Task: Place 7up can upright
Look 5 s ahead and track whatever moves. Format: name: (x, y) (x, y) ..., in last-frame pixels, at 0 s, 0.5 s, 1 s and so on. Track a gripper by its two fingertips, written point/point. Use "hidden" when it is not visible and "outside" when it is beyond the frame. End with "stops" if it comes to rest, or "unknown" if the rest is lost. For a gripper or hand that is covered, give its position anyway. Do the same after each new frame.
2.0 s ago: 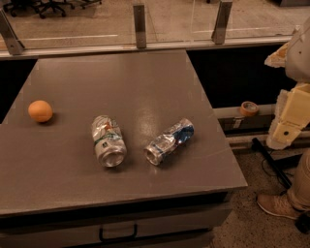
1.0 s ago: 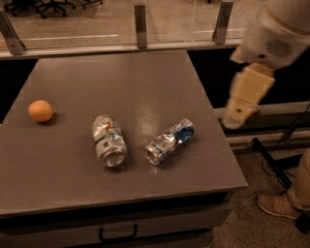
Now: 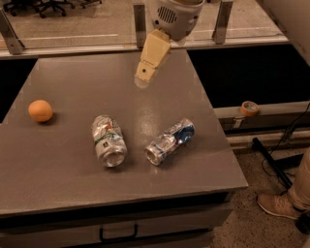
robot gripper with yellow fingers: (141, 85)/(180, 43) (138, 87)/(181, 46) (128, 92)/(179, 54) (108, 105)/(171, 72) (95, 111)/(167, 84) (93, 110)/(168, 88) (88, 116)/(164, 94) (76, 128)/(155, 108) (66, 139)/(147, 118) (65, 145)/(138, 125) (80, 142)/(129, 128)

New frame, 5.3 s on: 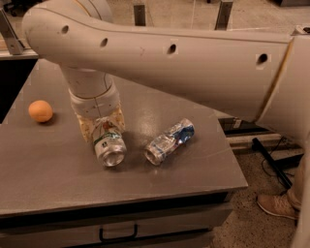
white and green 7up can: (108, 140) (100, 122) (85, 96) (84, 95) (89, 94) (97, 90) (99, 79) (100, 77) (101, 77) (105, 79) (109, 80)
robot gripper with yellow fingers: (89, 141)/(123, 130) (81, 120)/(115, 112) (66, 89)/(99, 85) (63, 87)/(96, 83) (69, 88)/(99, 83) (77, 86)/(101, 78) (80, 74)/(100, 64) (83, 73)/(101, 62) (84, 76)/(101, 61) (90, 77)/(106, 61) (94, 78)/(110, 62)

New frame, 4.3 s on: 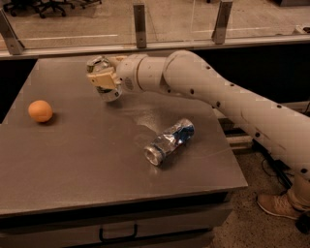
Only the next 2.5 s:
white and green 7up can: (104, 78) (108, 80) (110, 81) stops
robot gripper with yellow fingers: (88, 77)/(104, 61) (93, 78)/(109, 62) (95, 79)/(111, 63) (96, 80)/(113, 64) (94, 88)/(124, 60) (103, 87)/(144, 54)

